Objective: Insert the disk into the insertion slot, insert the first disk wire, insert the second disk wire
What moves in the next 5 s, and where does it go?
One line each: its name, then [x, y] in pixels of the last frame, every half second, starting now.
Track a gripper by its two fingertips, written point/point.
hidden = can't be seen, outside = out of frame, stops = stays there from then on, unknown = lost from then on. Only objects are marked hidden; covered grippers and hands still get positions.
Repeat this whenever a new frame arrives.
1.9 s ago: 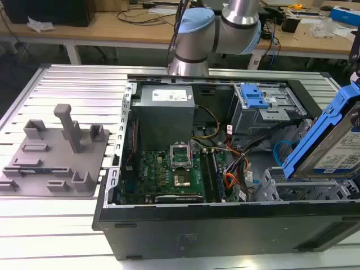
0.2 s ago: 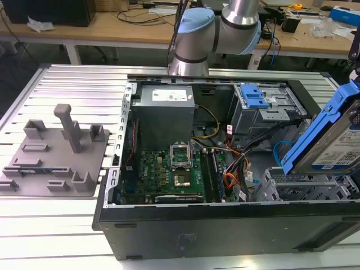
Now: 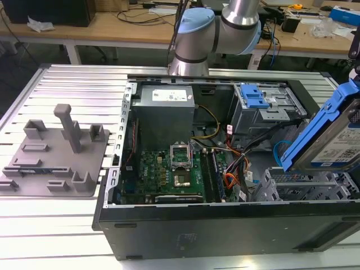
hard disk in blue caddy: [346, 131] [345, 131] [344, 130] [342, 128] [341, 128] [341, 128] [340, 128] [340, 128] [339, 128] [337, 129] [335, 130]
gripper: [348, 105]/outside [347, 104]/outside [344, 105]/[357, 121] [340, 102]/[353, 118] [338, 101]/[351, 116] [338, 102]/[350, 117] [337, 102]/[349, 117] [337, 102]/[350, 117] [335, 102]/[347, 117] [332, 103]/[343, 117] [329, 106]/[341, 120]

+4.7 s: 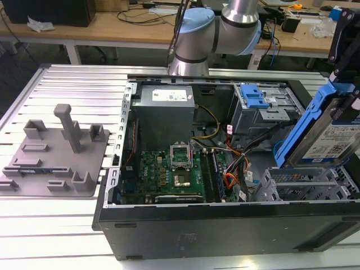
hard disk in blue caddy: [336, 129] [335, 131] [333, 132] [333, 133] [332, 134] [331, 135] [331, 136] [330, 137] [330, 138] [329, 139] [328, 141]
gripper: [330, 104]/[342, 119] [329, 107]/[340, 121] [327, 109]/[338, 123] [327, 109]/[338, 124] [326, 110]/[337, 125] [326, 111]/[336, 126] [325, 113]/[336, 127] [324, 114]/[335, 128] [324, 115]/[334, 130] [324, 117]/[334, 132] [323, 119]/[333, 134]

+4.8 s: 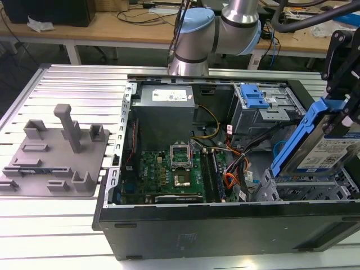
hard disk in blue caddy: [329, 140] [327, 142] [326, 144] [324, 146] [317, 154] [303, 173] [289, 191] stops
gripper: [324, 118]/[334, 133] [323, 120]/[333, 135] [321, 123]/[331, 137] [319, 126]/[328, 140] [316, 129]/[325, 144] [312, 135]/[321, 150] [308, 135]/[321, 157] [307, 129]/[325, 161] stops

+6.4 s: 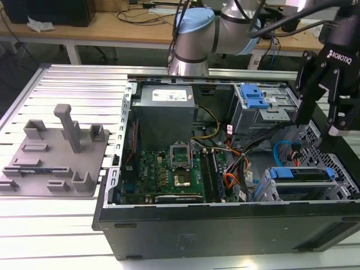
gripper: [301, 124]/[323, 146] [311, 130]/[336, 151] [311, 131]/[335, 152] [310, 129]/[334, 148] [310, 121]/[332, 138] [313, 120]/[335, 135] [310, 116]/[331, 129] [309, 117]/[328, 130] [307, 119]/[327, 132] [308, 121]/[330, 134] [301, 123]/[320, 136]

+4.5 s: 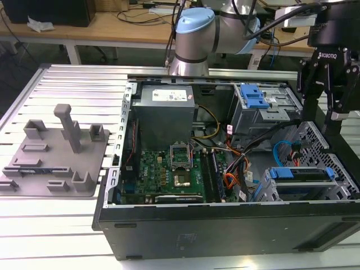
gripper: [308, 121]/[330, 134] [301, 123]/[320, 136] [297, 126]/[316, 139] [296, 130]/[314, 143] [295, 130]/[316, 143] [301, 134]/[314, 143] [305, 135]/[317, 144] [304, 137]/[316, 145] [303, 138]/[314, 146] [304, 136]/[315, 144] [301, 136]/[312, 143]

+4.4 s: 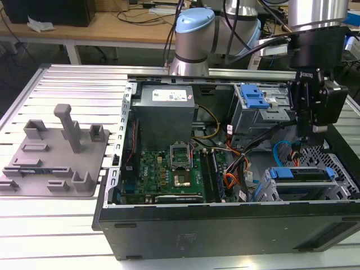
gripper: [304, 137]/[316, 145] [301, 136]/[312, 143] [300, 136]/[310, 144] [300, 138]/[308, 144] [302, 138]/[311, 143] [302, 139]/[310, 144] [303, 141]/[307, 144] stops

